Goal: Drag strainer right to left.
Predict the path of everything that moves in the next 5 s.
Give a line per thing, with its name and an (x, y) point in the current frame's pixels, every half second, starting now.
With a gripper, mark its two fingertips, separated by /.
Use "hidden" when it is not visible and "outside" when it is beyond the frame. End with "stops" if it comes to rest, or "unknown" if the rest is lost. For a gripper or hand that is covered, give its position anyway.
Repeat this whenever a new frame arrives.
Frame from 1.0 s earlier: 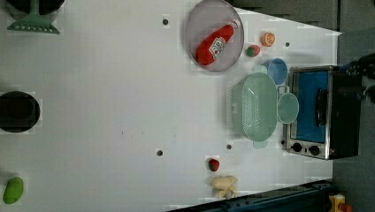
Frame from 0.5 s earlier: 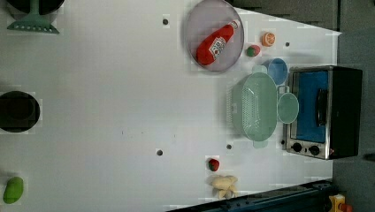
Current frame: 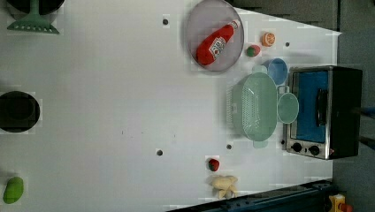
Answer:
green oval strainer: (254, 107) (254, 107) (254, 107) (250, 107) (242, 108) (228, 111) (212, 115) (196, 115) (178, 115) (161, 117) (153, 118)
black robot gripper: (352, 111)/(354, 139) (310, 108)/(311, 134) (267, 105)/(268, 130) (239, 103)/(240, 126) (230, 102)/(230, 125) (216, 103)/(217, 128) (199, 105)/(201, 132) (181, 105)/(183, 131) (160, 103)/(160, 133) (138, 105)/(139, 137) (128, 106)/(129, 137)

